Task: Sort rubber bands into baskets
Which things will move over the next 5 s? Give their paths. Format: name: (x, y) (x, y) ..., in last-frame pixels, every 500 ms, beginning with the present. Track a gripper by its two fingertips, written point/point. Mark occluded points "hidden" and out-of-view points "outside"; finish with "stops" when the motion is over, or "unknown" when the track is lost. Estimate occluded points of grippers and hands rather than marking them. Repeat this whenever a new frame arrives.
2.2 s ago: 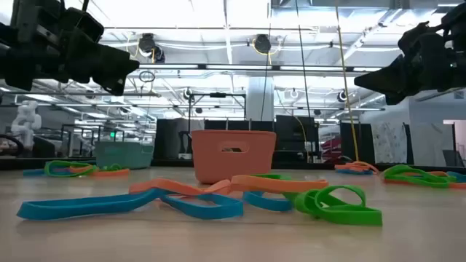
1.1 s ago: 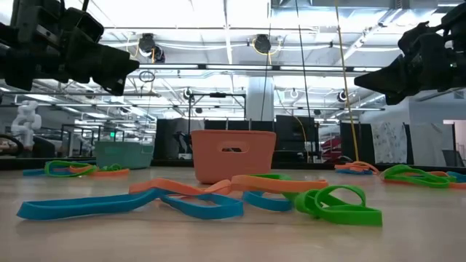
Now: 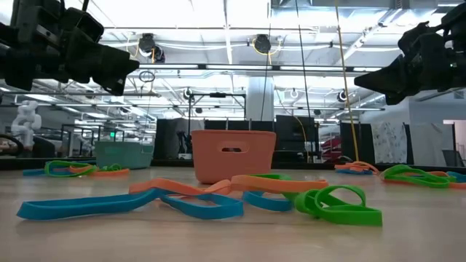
robot's left gripper: (138, 64)/(128, 56) (138, 64)/(128, 56) (138, 64)/(128, 56) (138, 64)/(128, 56) (138, 64)/(128, 56) (138, 64)/(128, 56) (138, 64)/(128, 56) (141, 49)/(133, 38) (157, 63)/(155, 53) (183, 19)/(181, 9) (191, 37)/(187, 27)
robot's right gripper: (353, 83)/(353, 83) (353, 83)/(353, 83) (353, 83)/(353, 83) (353, 83)/(353, 83) (353, 83)/(353, 83) (353, 83)/(353, 83) (353, 83)/(353, 83) (353, 83)/(353, 83) (356, 53)/(356, 54) (334, 41)/(334, 41) (320, 46)/(318, 50)

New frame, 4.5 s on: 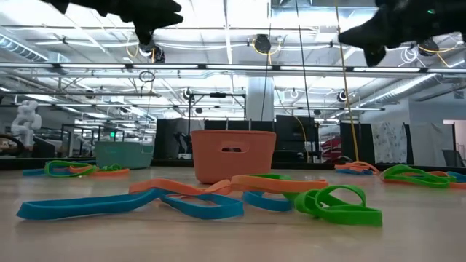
blue rubber band: (451, 177) (451, 177) (451, 177) (451, 177) (451, 177) (451, 177) (451, 173) (451, 156) (457, 114) hidden hidden
robot's left gripper: (183, 19)/(181, 9) (191, 37)/(187, 27) (216, 35)/(212, 25) (202, 67)/(196, 61) (185, 33)/(179, 23) (184, 32)/(177, 22) (184, 32)/(177, 22) (184, 32)/(177, 22) (184, 32)/(177, 22) (181, 40)/(174, 30) (192, 45)/(186, 35)
robot's right gripper: (334, 41)/(334, 41) (320, 46)/(318, 50) (389, 106)/(386, 109) (447, 138)/(444, 139) outside outside outside (463, 133)/(463, 133) outside outside outside

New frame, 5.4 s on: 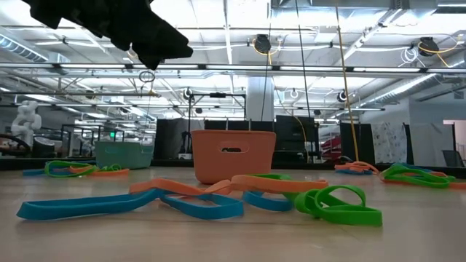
blue rubber band: (202, 206) (202, 206) (202, 206) (202, 206) (202, 206) (202, 206) (202, 206) (222, 196) (299, 114) hidden hidden
robot's left gripper: (191, 51)/(185, 42) (186, 58)/(180, 50) (173, 59)/(164, 50) (155, 86)/(146, 79) (156, 85)/(147, 76) (158, 82)/(149, 74) (159, 81)/(150, 73) (161, 77)/(153, 68) (161, 76)/(153, 68) (161, 77)/(152, 68) (164, 73)/(155, 64)
robot's right gripper: outside outside outside outside outside (173, 90)/(161, 101) (229, 213)/(213, 203) (249, 214)/(248, 214) outside outside outside

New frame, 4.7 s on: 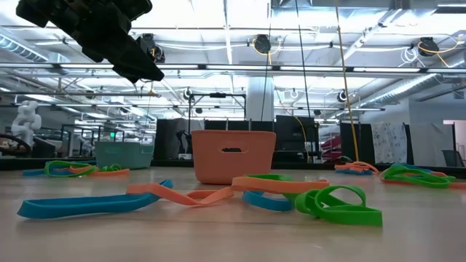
robot's left gripper: (161, 77)/(152, 68) (164, 72)/(156, 63) (164, 73)/(156, 63) (164, 72)/(156, 63) (163, 94)/(160, 88) (140, 110)/(140, 108) (163, 104)/(165, 101) (179, 88)/(179, 83) stops
robot's right gripper: outside outside outside outside outside (321, 33)/(320, 35) (310, 110)/(310, 110) (320, 144)/(321, 144) (331, 159)/(337, 159) (343, 171)/(348, 170) (341, 171)/(343, 170)

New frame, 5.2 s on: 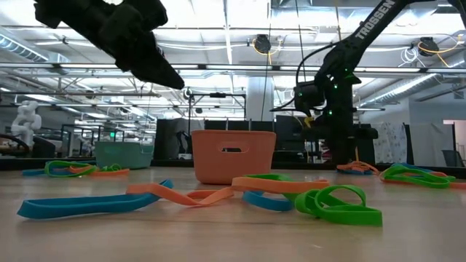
blue rubber band: (354, 171) (333, 149) (334, 137) (337, 104) (451, 51) hidden hidden hidden hidden hidden hidden
robot's left gripper: (185, 84)/(184, 81) (197, 64)/(196, 60) (197, 60)/(194, 54) (196, 64)/(193, 58) (196, 64)/(193, 58) (195, 62)/(192, 56) (195, 61)/(191, 53) (195, 61)/(191, 54) (190, 73)/(186, 66) (154, 112)/(153, 107) (108, 140)/(112, 140)
robot's right gripper: (342, 170)/(342, 170) (326, 132)/(326, 133) (323, 128)/(323, 128) (332, 92)/(332, 92) (444, 41)/(444, 41) outside outside outside outside (451, 8)/(439, 38) (249, 30)/(248, 43)

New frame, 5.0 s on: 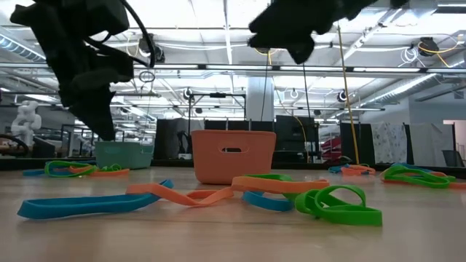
blue rubber band: (79, 167) (79, 167) (80, 168) (104, 145) (144, 106) (177, 70) (189, 76) (191, 76) (194, 77) (226, 80) hidden
robot's left gripper: (108, 140)/(112, 140) (90, 160)/(94, 162) (91, 165)/(95, 167) (101, 163)/(101, 163) (147, 118)/(148, 118) (194, 58)/(194, 58) (206, 66)/(206, 66) (207, 64)/(207, 64) (208, 62)/(209, 61) (187, 82)/(187, 73) (105, 136)/(103, 132)
robot's right gripper: (249, 30)/(248, 43) (242, 24)/(242, 36) (246, 40)/(246, 50) (247, 48)/(247, 57) (239, 43)/(239, 52) (211, 42)/(215, 52) (209, 50)/(213, 62) (210, 57)/(213, 66) (212, 61)/(212, 61) (242, 61)/(242, 61) outside

